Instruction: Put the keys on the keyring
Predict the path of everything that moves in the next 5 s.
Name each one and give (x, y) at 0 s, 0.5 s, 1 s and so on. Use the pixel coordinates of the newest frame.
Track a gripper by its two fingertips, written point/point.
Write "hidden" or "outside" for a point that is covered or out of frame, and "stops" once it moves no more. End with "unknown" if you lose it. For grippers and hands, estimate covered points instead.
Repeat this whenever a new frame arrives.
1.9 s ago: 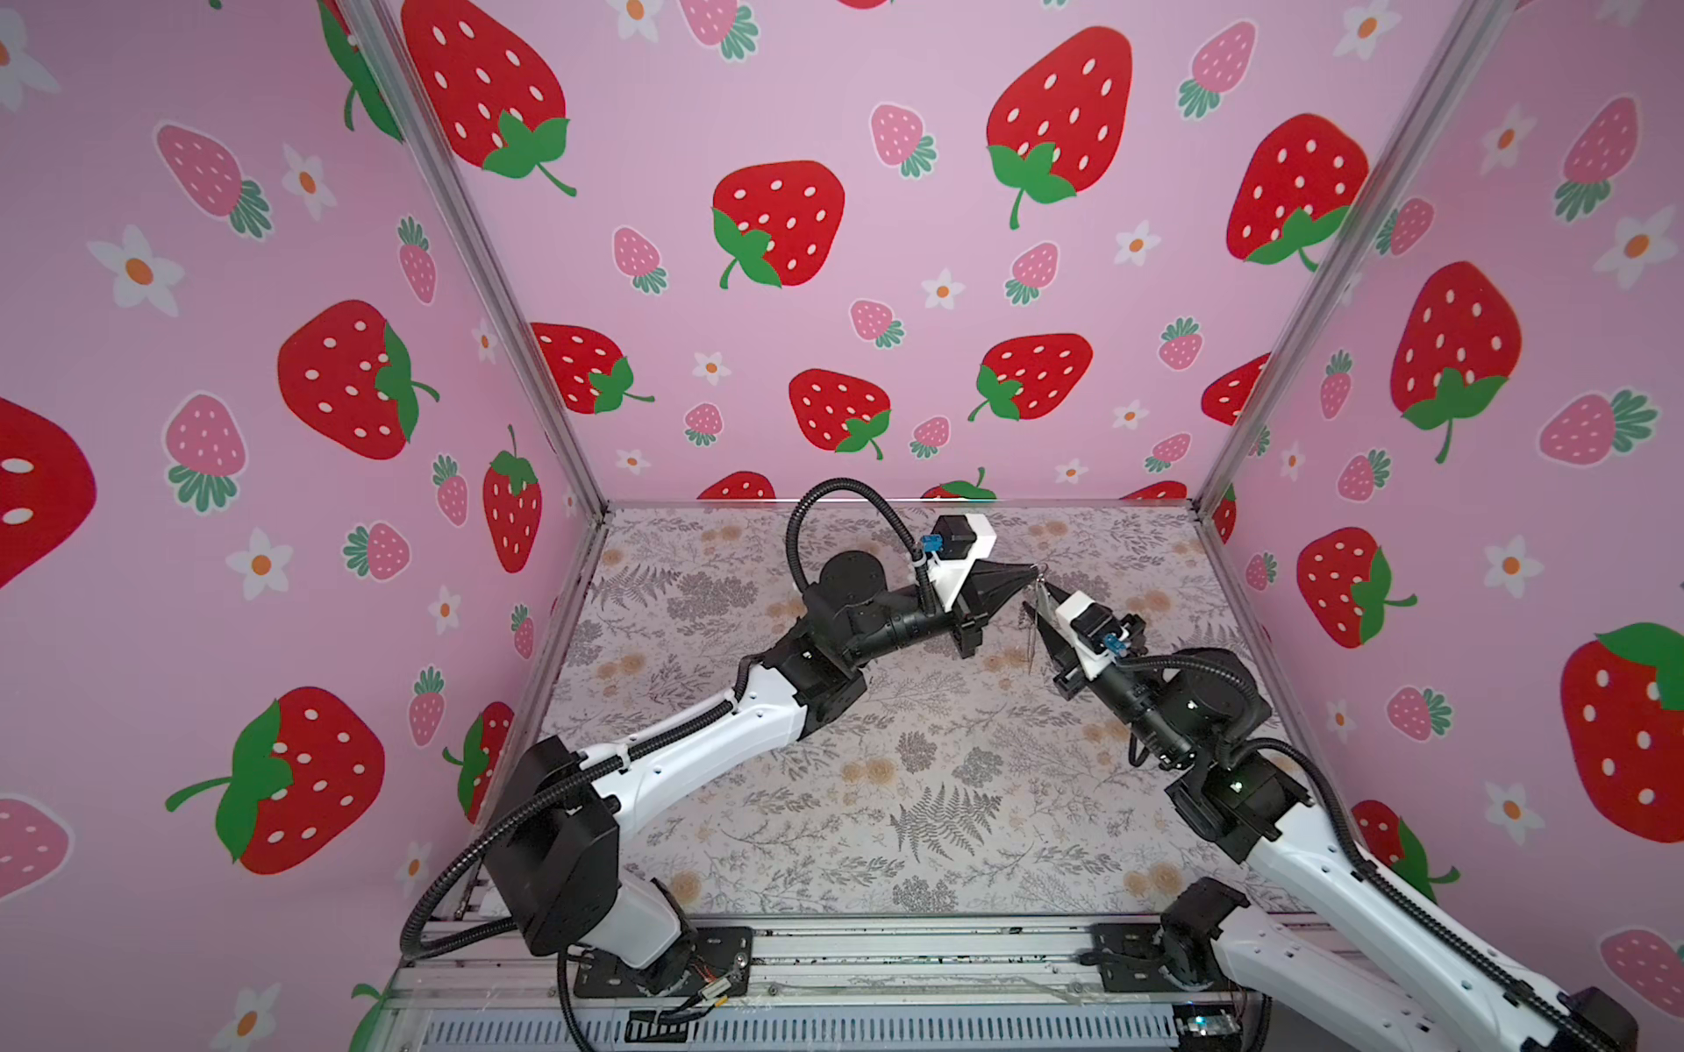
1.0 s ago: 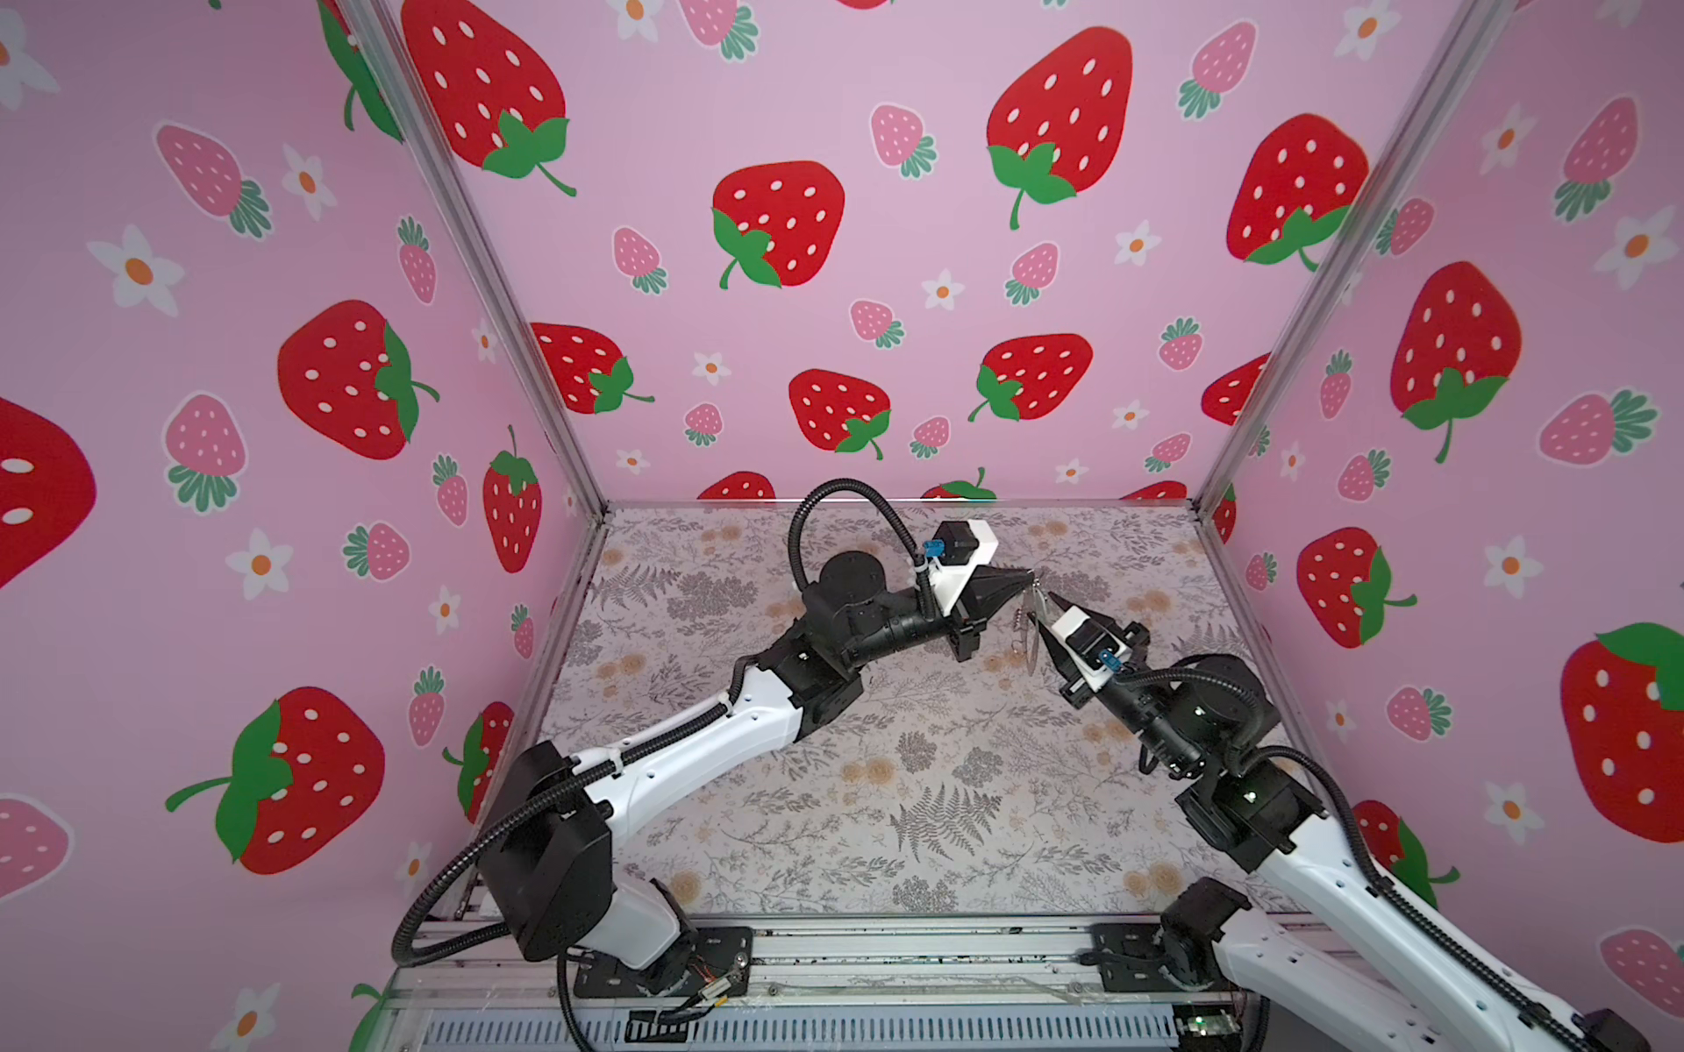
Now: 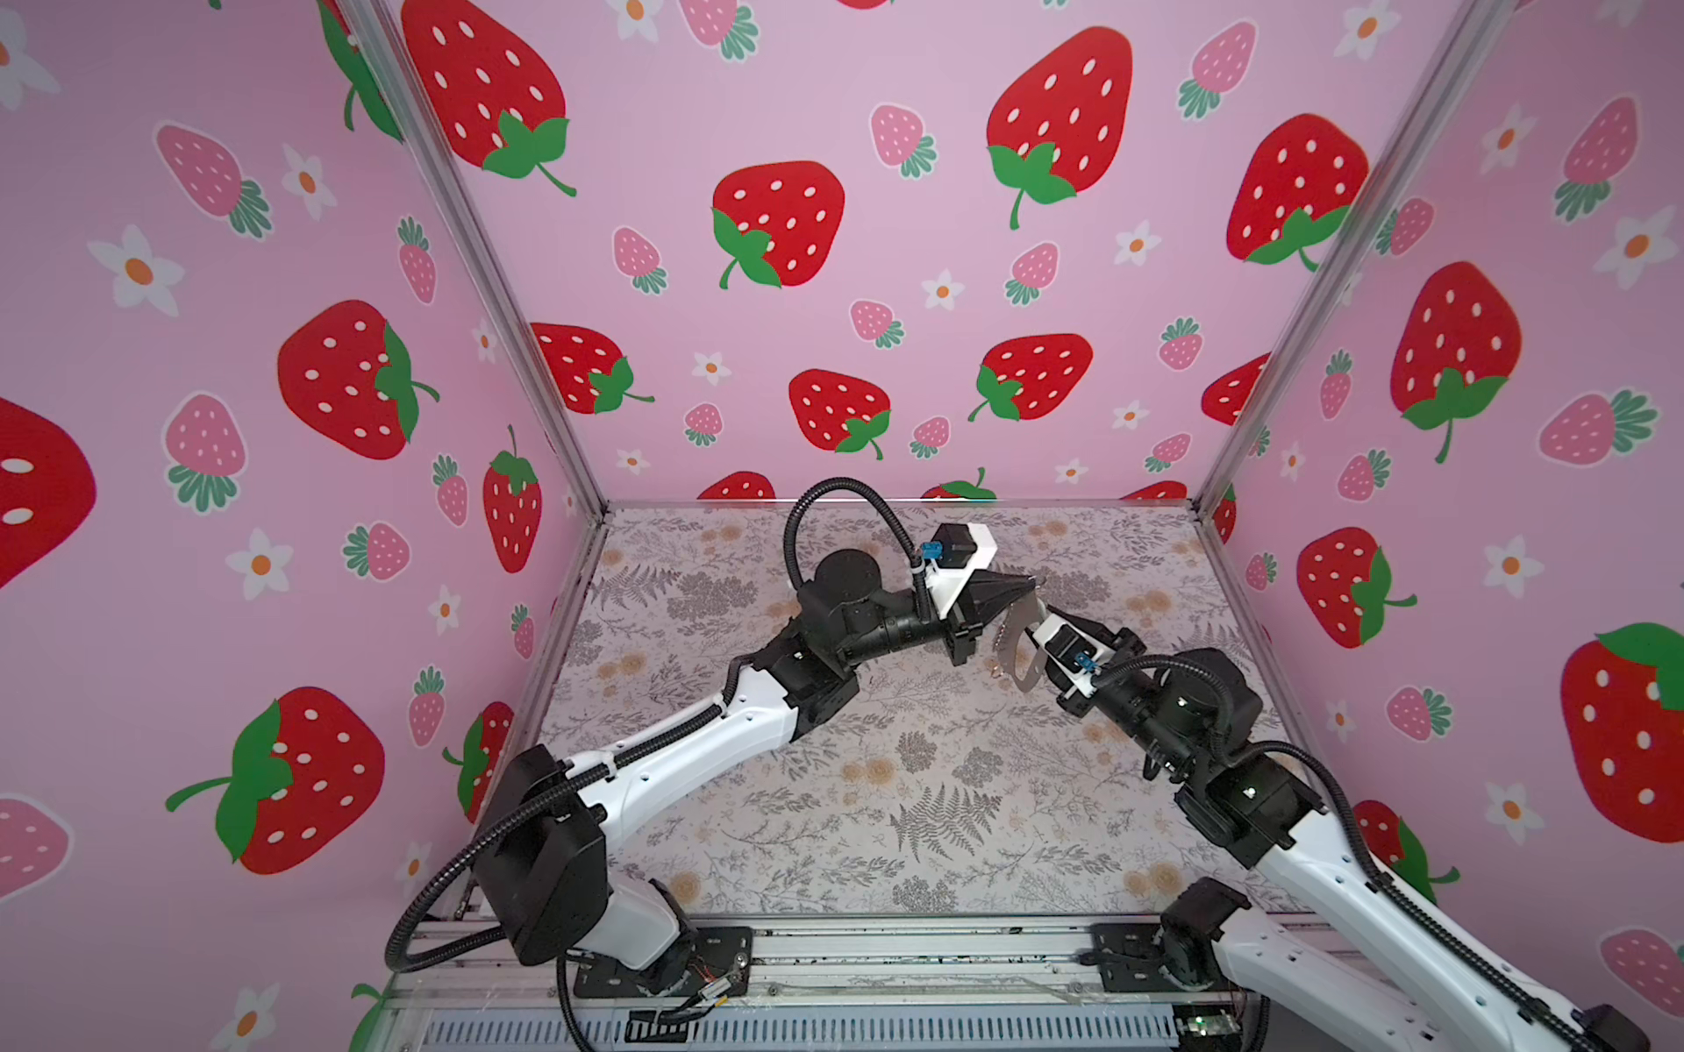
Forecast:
flat metal keyring holder: (1018, 642) (1014, 635) (1018, 640) (1014, 643) (1019, 649) (998, 644) (974, 668) (938, 694) (902, 721) (910, 717) (922, 710)
small key: (1034, 605) (1031, 601) (1032, 597) (1033, 597) (1039, 589) (1037, 586) hidden hidden hidden hidden (918, 752)
robot's left gripper: (1031, 581)/(1031, 581) (1026, 580)/(1026, 581) (1028, 584)/(1029, 585) (1030, 590)/(1031, 590) (1025, 592)/(1025, 592) (1014, 588)/(1014, 589) (932, 622)/(952, 643) (793, 620)/(835, 640) (783, 639)/(826, 654) (815, 623)/(854, 637) (822, 607)/(858, 616)
robot's right gripper: (1028, 628)/(1047, 608) (1029, 628)/(1045, 609) (1027, 617)/(1039, 604) (1031, 607)/(1035, 603) (1048, 593)/(1050, 591) (1048, 586)/(1050, 584) (984, 629)/(985, 627) (911, 687)/(911, 685) (923, 680)/(924, 678) (968, 668)/(969, 665) (1002, 686)/(1004, 679)

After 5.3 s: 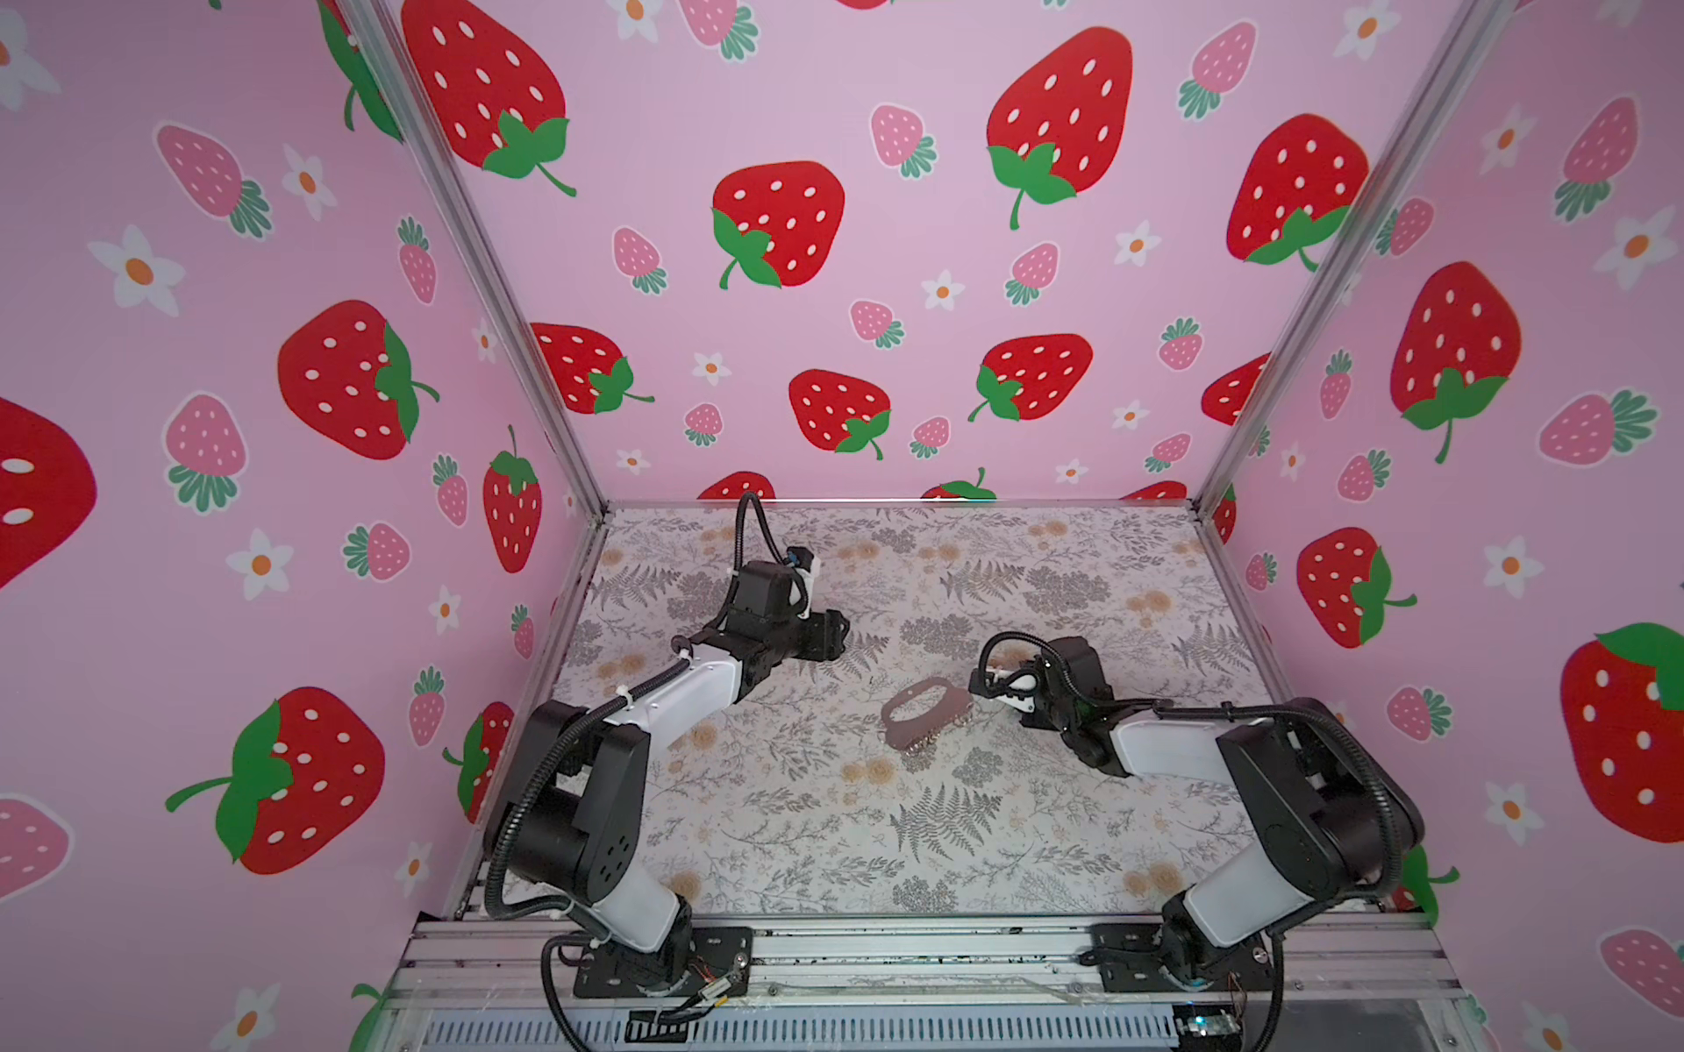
flat metal keyring holder: (924, 710) (924, 710) (924, 710) (924, 710) (924, 710) (924, 710) (924, 710) (924, 710) (924, 710) (933, 718) (932, 748)
small key: (918, 752) (918, 752) (918, 752) (918, 752) (918, 752) (918, 752) (918, 752) (918, 752) (918, 752) (931, 758) (965, 788)
robot's left gripper: (807, 621)/(846, 625) (797, 633)/(831, 634) (811, 618)/(833, 622) (809, 622)/(830, 629) (818, 628)/(839, 636) (846, 632)/(866, 643) (861, 676)/(881, 686) (866, 727)/(890, 732) (869, 736)/(893, 738) (879, 740)/(890, 740) (884, 734)/(885, 734)
robot's right gripper: (1019, 681)/(1024, 664) (1012, 630)/(1031, 610) (980, 634)/(996, 615) (955, 688)/(965, 677) (959, 702)/(970, 697) (975, 707)/(986, 704) stops

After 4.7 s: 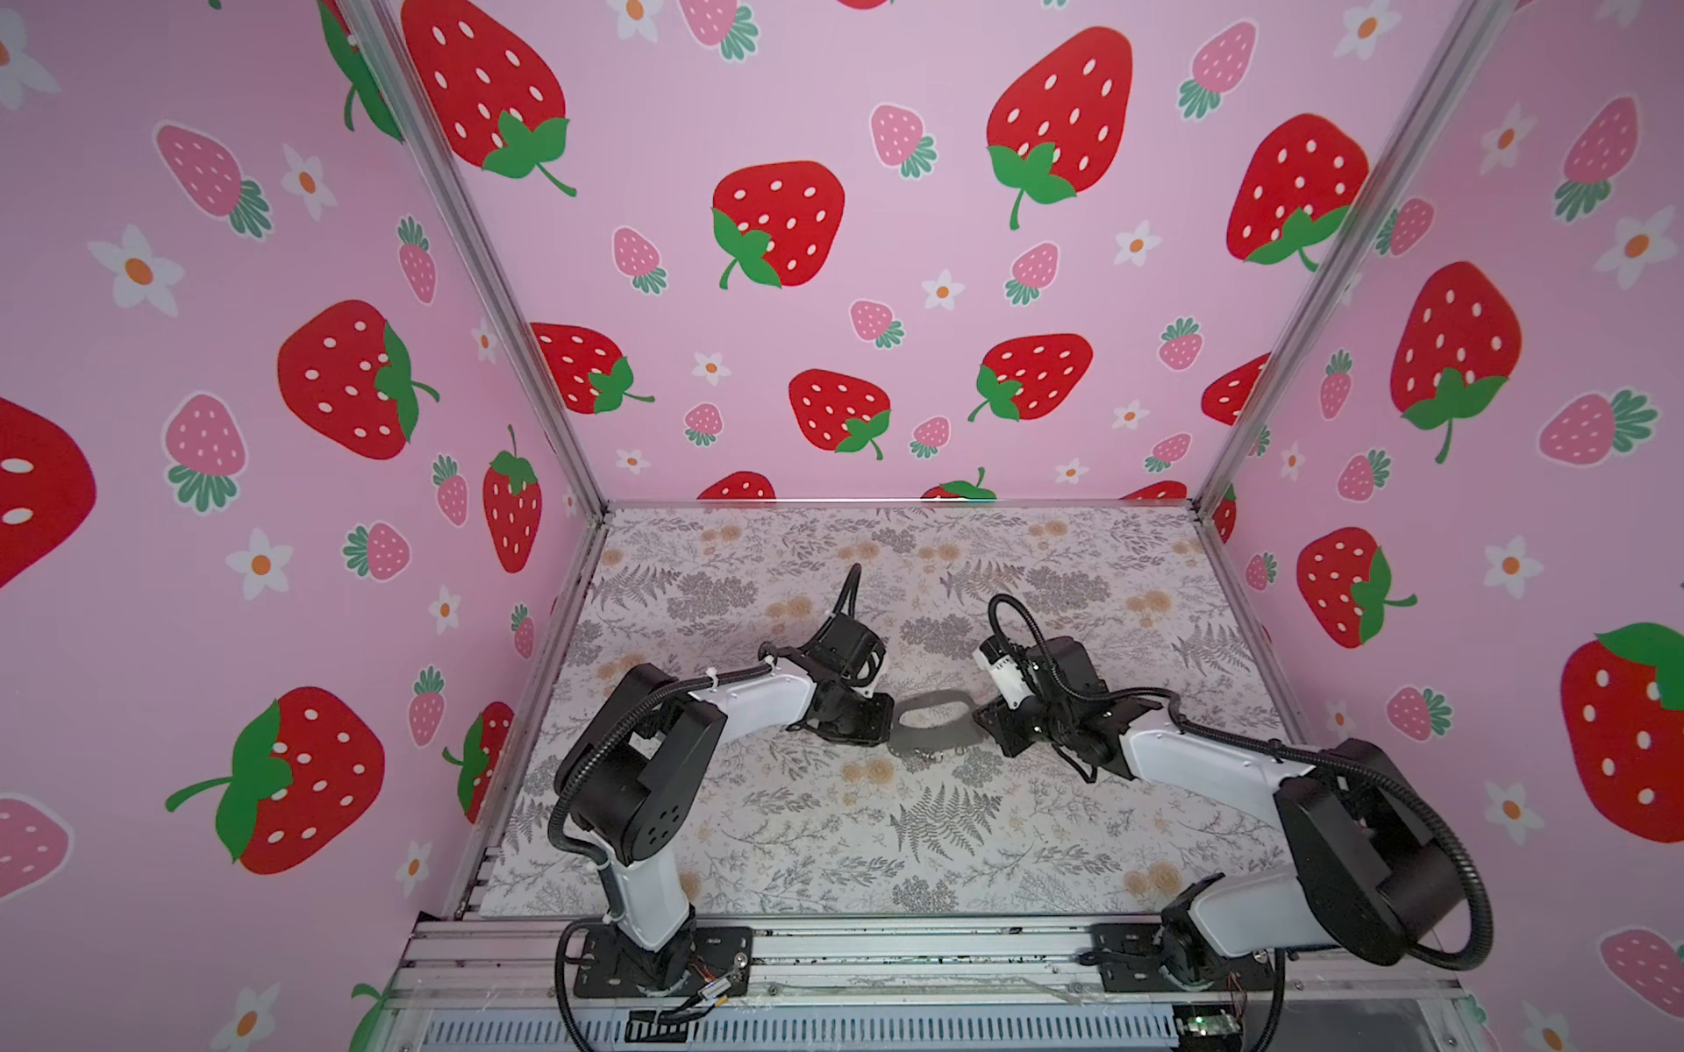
flat metal keyring holder: (937, 723) (929, 765) (924, 702) (947, 700) (951, 701) (963, 700) (967, 698) (971, 697) (961, 699) (953, 700) (948, 693)
small key: (939, 763) (981, 805) (905, 744) (942, 755) hidden hidden hidden hidden hidden hidden (968, 744)
robot's left gripper: (885, 738)/(887, 738) (890, 718)/(890, 718) (925, 665)/(926, 665) (947, 648)/(947, 649) (957, 657)/(957, 657) (960, 661)/(960, 662) (943, 634)/(952, 664) (949, 646)/(956, 673) (958, 643)/(964, 666) (959, 643)/(963, 658) (962, 658)/(962, 660)
robot's right gripper: (973, 718)/(982, 714) (974, 699)/(982, 693) (970, 682)/(978, 671) (965, 660)/(972, 646) (969, 660)/(974, 649) (970, 661)/(970, 660) (987, 656)/(987, 656) (991, 649)/(992, 649) (975, 656)/(975, 656) stops

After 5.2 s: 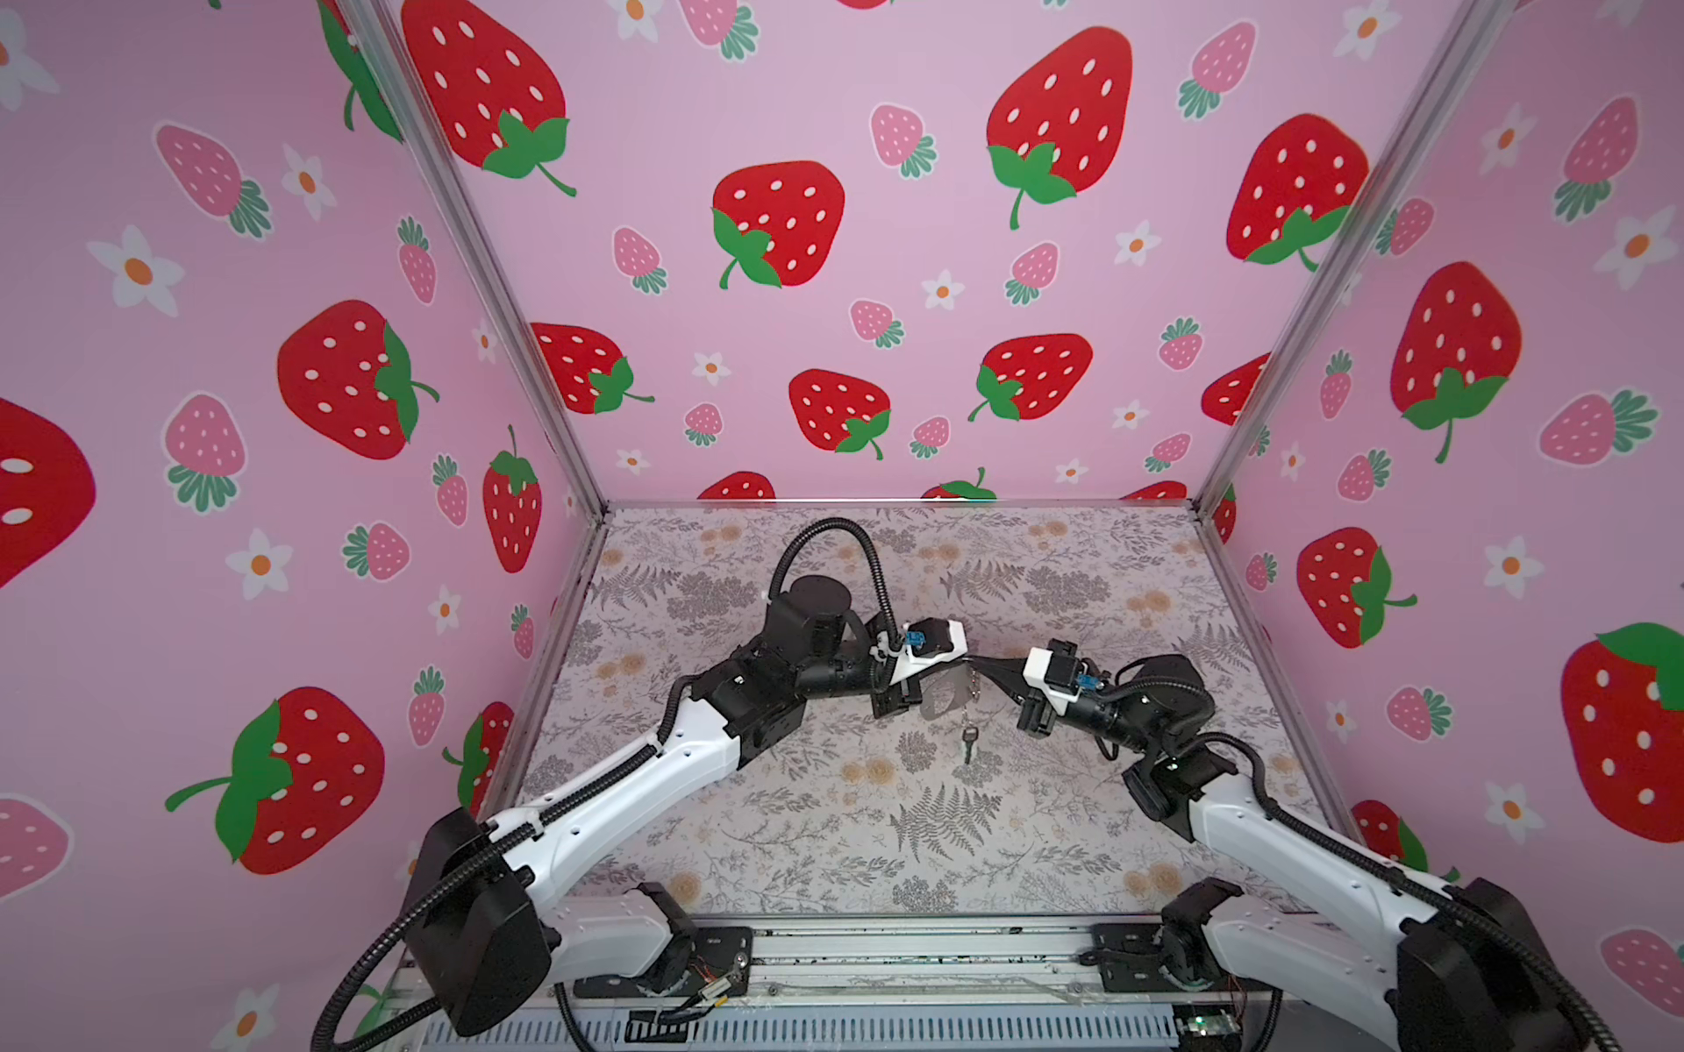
robot's left gripper: (961, 659)/(962, 660) (956, 641)/(956, 642) (951, 656)/(951, 656) (949, 651)/(949, 651) (952, 656)/(952, 656) (951, 656)/(951, 657) (930, 621)/(936, 659) (918, 632)/(925, 652) (936, 635)/(940, 645) stops

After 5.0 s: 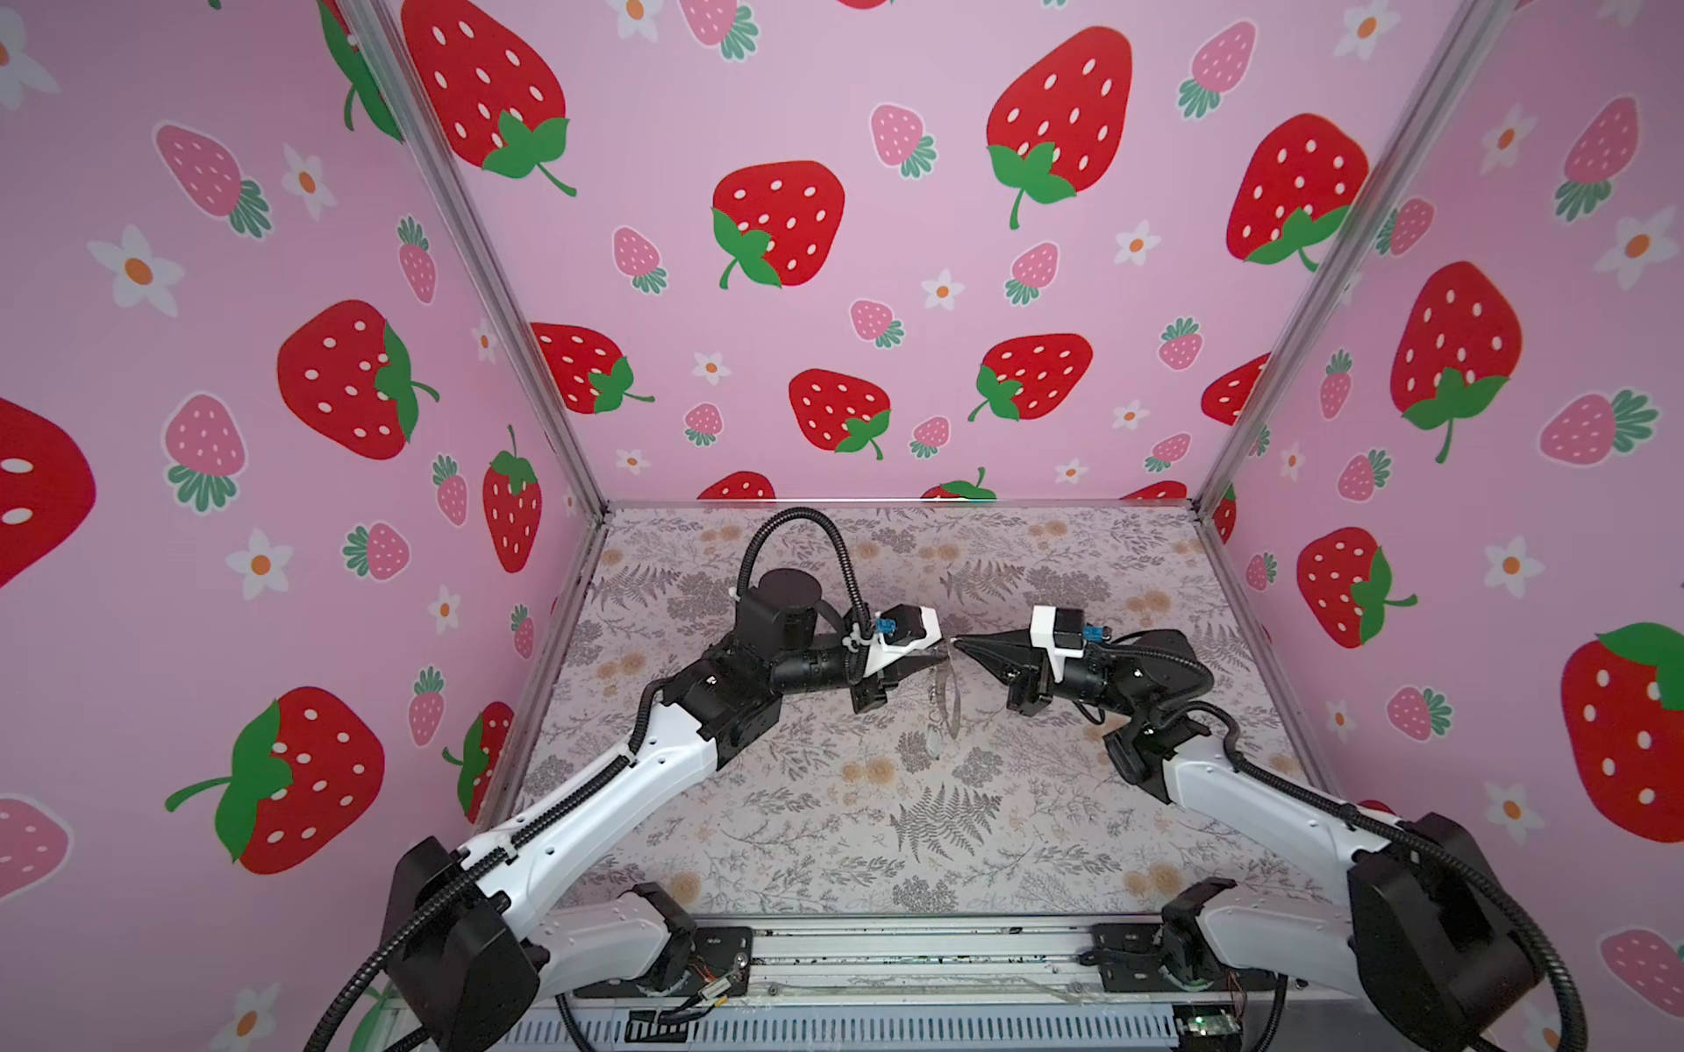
robot's left gripper: (939, 643)/(943, 657) (943, 642)/(946, 652) (951, 640)/(951, 640) (957, 630)/(957, 631) (949, 642)/(949, 642) (947, 638)/(948, 638) (938, 647)/(938, 648) (941, 650)/(941, 650) (945, 651)/(945, 651) (937, 629)/(943, 661) (902, 623)/(912, 647)

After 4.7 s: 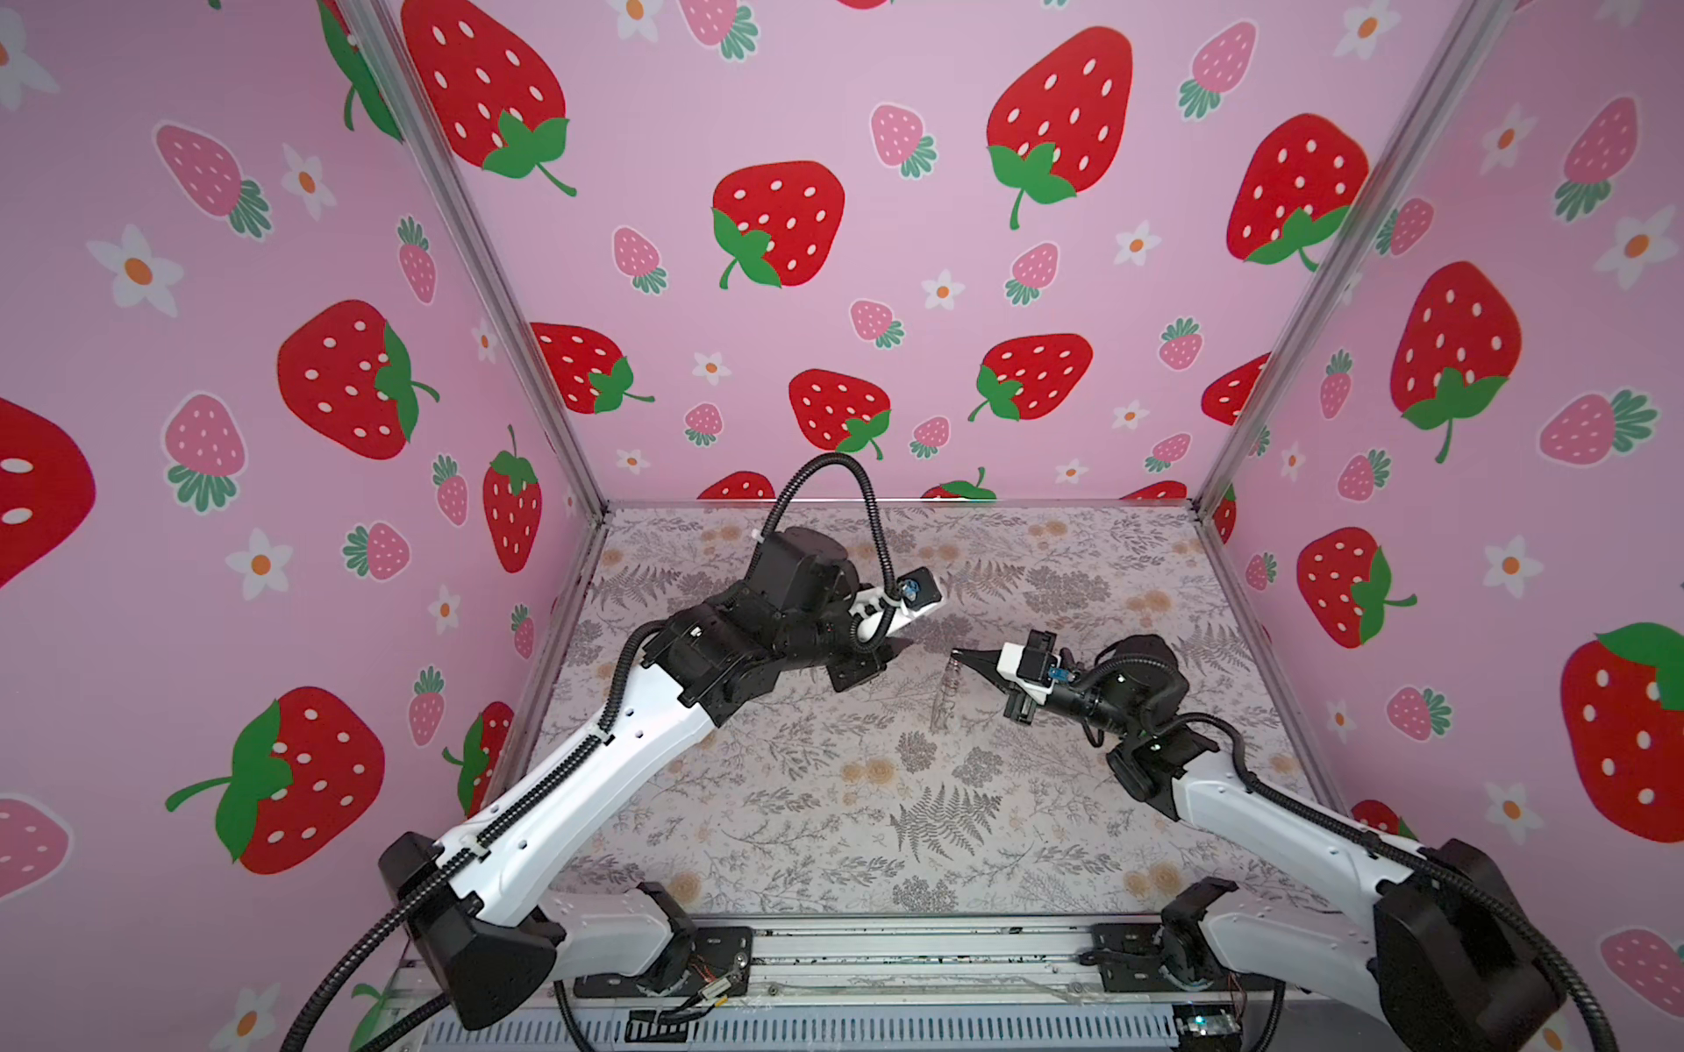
robot's left gripper: (898, 615)/(910, 644) (909, 634)/(918, 655) (915, 641)/(921, 658) (932, 654)/(936, 674) (932, 659)/(935, 676) (933, 649)/(937, 667) (940, 658)/(942, 673) (938, 665)/(939, 666) (940, 660)/(940, 660) (940, 659)/(940, 660) (939, 645)/(939, 646)

